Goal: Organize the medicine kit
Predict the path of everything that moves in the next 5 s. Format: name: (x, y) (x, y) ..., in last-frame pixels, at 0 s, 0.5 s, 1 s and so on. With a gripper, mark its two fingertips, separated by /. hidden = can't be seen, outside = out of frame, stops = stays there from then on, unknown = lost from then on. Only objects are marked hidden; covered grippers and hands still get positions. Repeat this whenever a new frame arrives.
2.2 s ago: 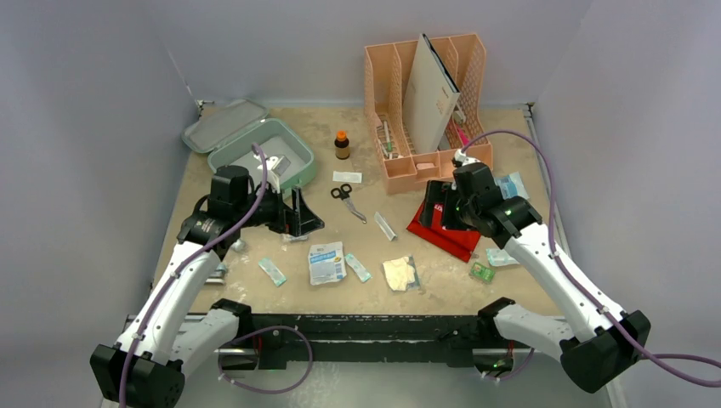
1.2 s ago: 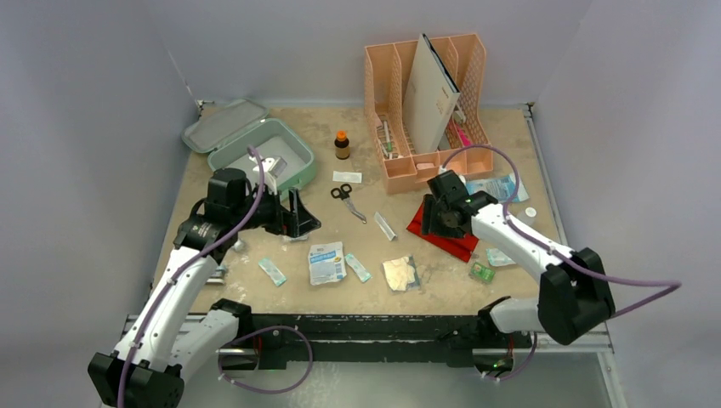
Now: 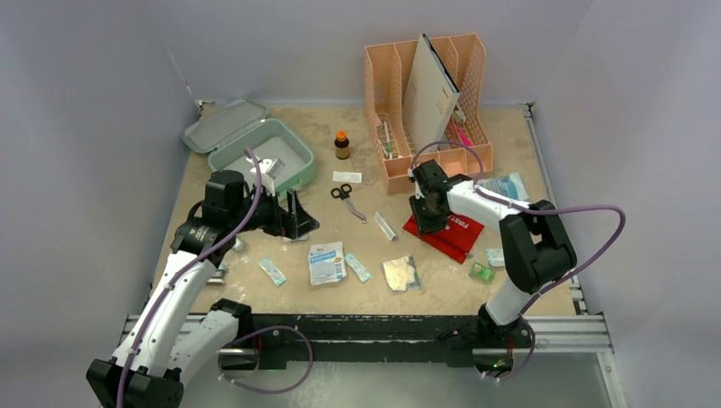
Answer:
red first aid pouch: (444, 231) (426, 219) (406, 209) (384, 201) (378, 197) (375, 194) (368, 196) (340, 196) (326, 200) (325, 208) (324, 211)
robot's left gripper: (295, 217)/(318, 223) (298, 217)/(320, 222) (314, 200)/(331, 201) (336, 198)/(349, 196) (356, 197)/(368, 196) (365, 201)/(373, 201) (363, 200)/(363, 200) (332, 195)/(333, 195) (322, 215)/(323, 215) (321, 219)/(322, 220) (320, 220)/(321, 221)
robot's right gripper: (420, 234)/(427, 233) (423, 214)/(423, 214) (396, 197)/(396, 197) (380, 183)/(380, 183) (374, 176)/(374, 176) (371, 179)/(371, 179) (370, 182)/(378, 191) (404, 203)/(432, 221) (457, 223)/(483, 244) (484, 237)/(504, 260) (489, 243)/(502, 265)

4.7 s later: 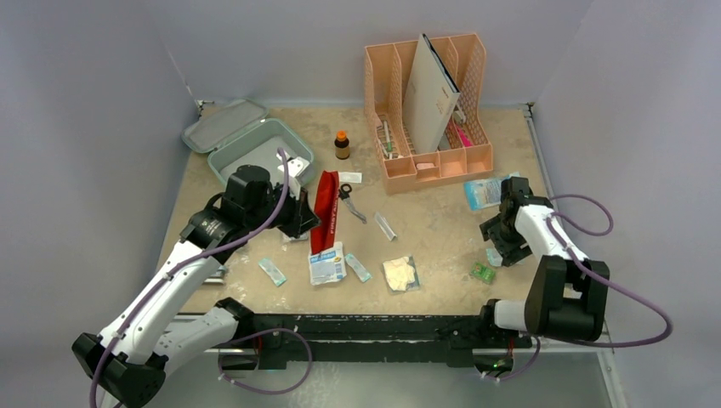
red first aid pouch: (324, 211) (324, 211) (323, 211) (323, 211) (323, 211) (323, 211) (323, 213) (323, 213) (323, 213) (318, 210) (308, 205)
pale blue flat packet: (504, 257) (504, 256) (504, 254) (504, 251) (504, 250) (501, 248) (468, 241) (456, 241) stops
robot's left gripper: (320, 220)/(321, 221) (320, 220)/(320, 221) (319, 220)/(320, 220) (320, 220)/(321, 221) (320, 220)/(321, 221) (320, 220)/(321, 221) (319, 222)/(320, 222) (319, 221)/(320, 222) (319, 222)/(320, 222) (318, 221)/(319, 222) (300, 212)/(302, 212)
robot's right gripper: (488, 241)/(504, 263) (490, 244)/(500, 261) (485, 246)/(493, 258) (488, 238)/(496, 248) (496, 237)/(503, 246) (487, 240)/(493, 247) (454, 232)/(461, 238) (424, 228)/(433, 233) (435, 229)/(448, 235) (432, 228)/(447, 226) (435, 250)/(443, 237)

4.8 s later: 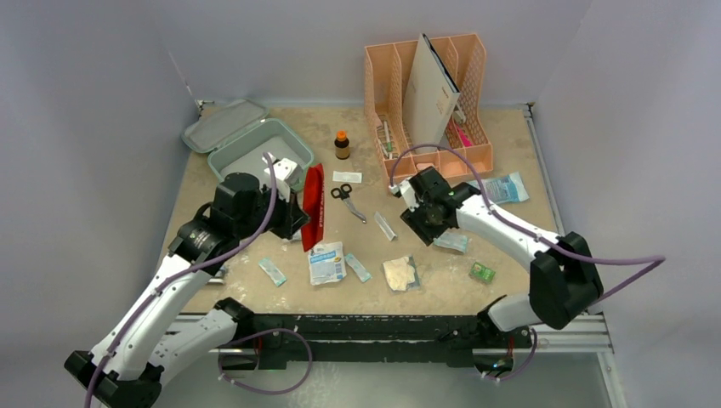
red first aid pouch: (312, 207) (301, 200) (299, 198) (300, 200) (307, 203) (313, 208) (318, 211) (320, 213) (323, 213) (329, 213) (336, 213)
pale blue flat packet: (452, 241) (452, 241) (452, 241) hidden (360, 200) (351, 202) (332, 208) (325, 210) (323, 218) (325, 223) (342, 218)
robot's left gripper: (309, 217)/(310, 217) (296, 210)/(297, 210) (297, 210)/(298, 211) (297, 210)/(299, 211) (303, 212)/(304, 213) (313, 218)/(314, 219) (316, 220)/(317, 221) (318, 220)/(319, 221) (319, 221)/(320, 222) (324, 224)/(325, 224) (330, 222)/(331, 223)
robot's right gripper: (425, 239)/(436, 228) (445, 251)/(450, 240) (446, 249)/(449, 242) (440, 241)/(440, 241) (387, 213)/(387, 213) (348, 191)/(348, 191) (327, 208)/(327, 208) (327, 206)/(327, 206) (327, 213)/(327, 213) (325, 221)/(325, 221) (346, 215)/(346, 215)

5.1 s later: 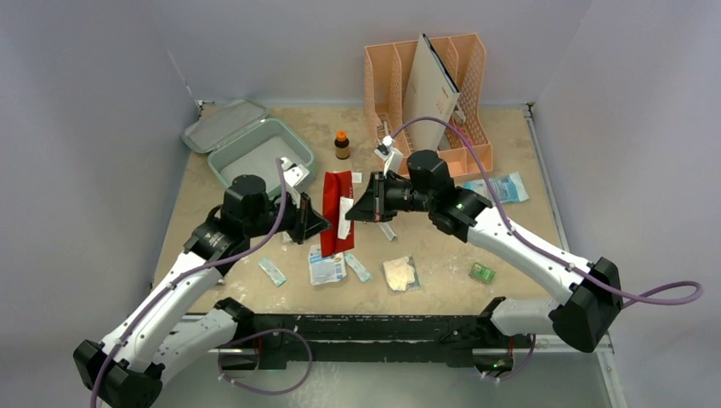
red first aid pouch: (337, 213) (341, 216) (343, 218) (342, 217) (341, 214) (340, 210) (335, 209) (328, 208) (322, 208) stops
robot's left gripper: (331, 223)/(332, 224) (332, 223)/(333, 224) (336, 227)/(337, 228) (335, 225)/(335, 226) (335, 217)/(336, 218) (336, 218)/(337, 219) (335, 217)/(336, 218) (327, 216)/(328, 216) (319, 216)/(320, 216) stops
robot's right gripper: (346, 215)/(346, 215) (339, 213)/(339, 213) (345, 218)/(345, 218) (348, 214)/(348, 214) (342, 215)/(342, 215) (344, 205)/(344, 205) (337, 205)/(343, 206) (347, 212)/(360, 208) (374, 222)/(384, 217) (387, 227)/(395, 224) (388, 229)/(388, 229)

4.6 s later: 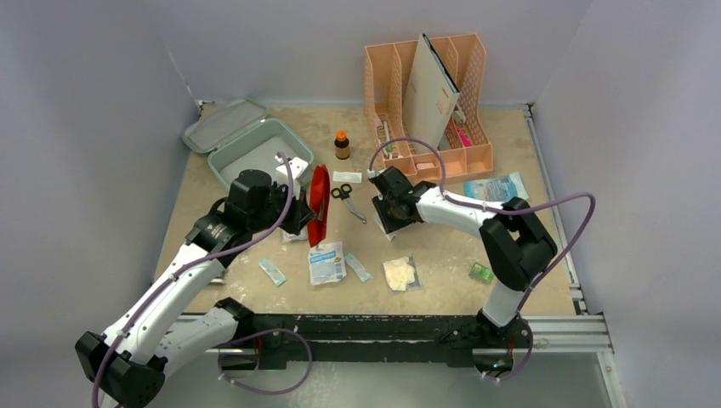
red first aid pouch: (319, 206) (319, 207) (319, 207) (319, 208) (321, 209) (324, 210) (325, 211) (325, 211) (318, 211) (306, 212) (295, 213)
slim white sachet: (385, 225) (373, 216) (360, 206) (348, 199) (340, 204) (332, 209) (330, 209) hidden hidden hidden hidden
robot's left gripper: (315, 213)/(317, 214) (315, 214)/(316, 215) (316, 214)/(317, 215) (316, 214)/(317, 215) (317, 215)/(318, 216) (321, 218)/(322, 218) (322, 218)/(323, 219) (322, 218)/(323, 219) (313, 215)/(314, 216) (302, 215)/(303, 215) (294, 221)/(296, 221)
robot's right gripper: (386, 229)/(394, 225) (388, 227)/(388, 227) (368, 205)/(368, 205) (344, 206)/(344, 206) (330, 215)/(330, 215) (326, 215)/(326, 215) (332, 210)/(332, 210) (323, 211)/(329, 212) (335, 220)/(341, 220) (355, 248)/(365, 244) (353, 276)/(361, 268)

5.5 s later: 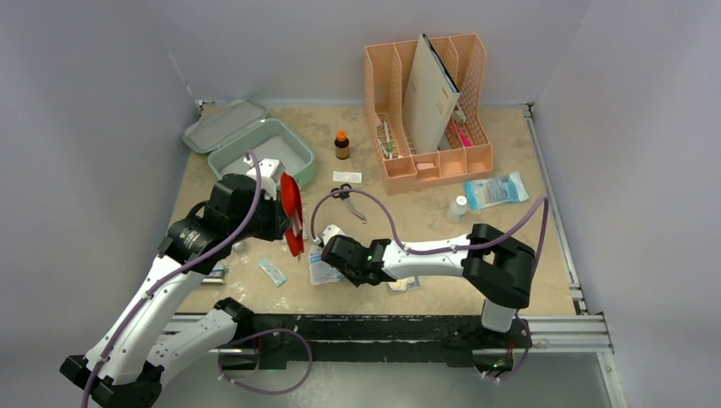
red first aid pouch: (292, 214) (306, 219) (322, 215) (331, 212) (337, 214) (337, 214) (330, 212) (319, 210) (308, 207) (302, 204) (302, 204)
small teal sachet: hidden hidden (366, 219) (341, 224) (337, 209) (341, 219) hidden hidden hidden hidden hidden
robot's left gripper: (291, 222)/(292, 222) (304, 228)/(305, 228) (319, 221)/(320, 222) (327, 219)/(328, 219) (332, 223)/(333, 223) (333, 223)/(334, 224) (332, 222)/(333, 223) (330, 224)/(331, 224) (312, 216)/(313, 216) (285, 201)/(286, 202) (296, 211)/(297, 211)
robot's right gripper: (354, 273)/(360, 266) (363, 263)/(363, 263) (367, 230)/(367, 230) (344, 230)/(344, 230) (338, 210)/(338, 210) (342, 222)/(342, 222) (336, 221)/(336, 221) (333, 218)/(338, 217) (345, 212)/(351, 210) (347, 217)/(355, 212) (358, 185)/(366, 180)

